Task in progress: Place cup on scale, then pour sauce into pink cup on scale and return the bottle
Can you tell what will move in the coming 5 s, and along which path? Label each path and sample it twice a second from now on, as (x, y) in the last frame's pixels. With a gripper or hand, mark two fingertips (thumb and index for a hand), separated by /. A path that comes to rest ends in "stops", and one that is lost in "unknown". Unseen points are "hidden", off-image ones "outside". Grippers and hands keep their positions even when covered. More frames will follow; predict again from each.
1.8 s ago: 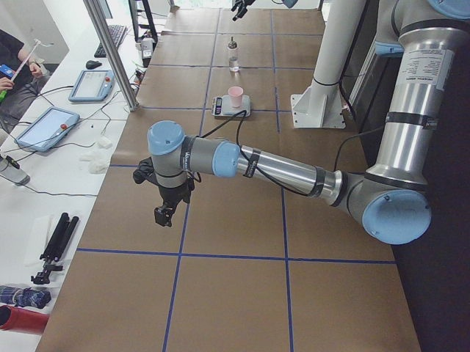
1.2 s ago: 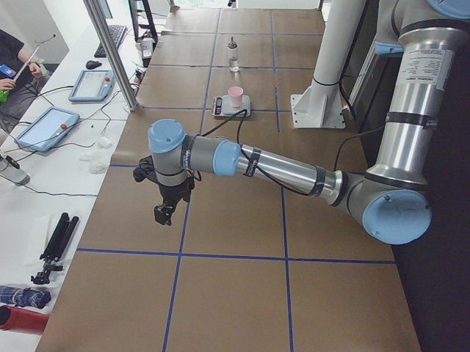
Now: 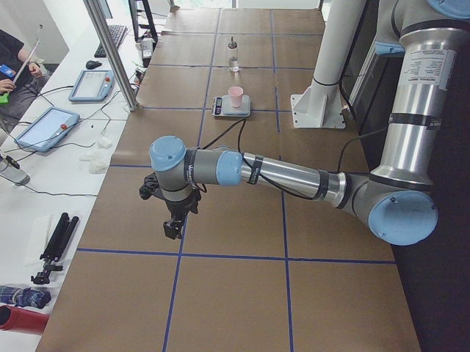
hand on the right: (35, 70)/(39, 76) (35, 70)/(39, 76) (35, 70)/(39, 76) (35, 70)/(39, 76) (35, 70)/(39, 76) (35, 70)/(39, 76) (35, 70)/(39, 76) (35, 70)/(38, 76) (29, 69)/(30, 75) (24, 67)/(20, 74) (22, 66)/(18, 73)
robot's left gripper: (182, 238)/(196, 215) (203, 255)/(215, 231) (208, 263)/(221, 238) (207, 262)/(220, 237) (206, 261)/(220, 236) (200, 257)/(212, 233) (197, 254)/(208, 229) (197, 253)/(206, 228) (197, 250)/(204, 224) (197, 248)/(204, 223) (199, 245)/(204, 219)
robot's right gripper: outside outside (238, 1)/outside (236, 2)/outside (233, 6)/(231, 0) (230, 9)/(228, 3) stops

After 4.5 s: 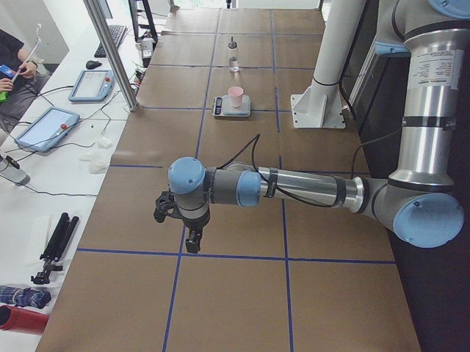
robot's left gripper: (197, 248)/(204, 223) (199, 245)/(204, 219) (200, 243)/(203, 217) (200, 243)/(203, 217) (199, 243)/(203, 217) (199, 242)/(203, 215) (199, 241)/(203, 215) (198, 241)/(202, 215) (198, 241)/(202, 215) (202, 246)/(205, 220) (209, 254)/(211, 227)

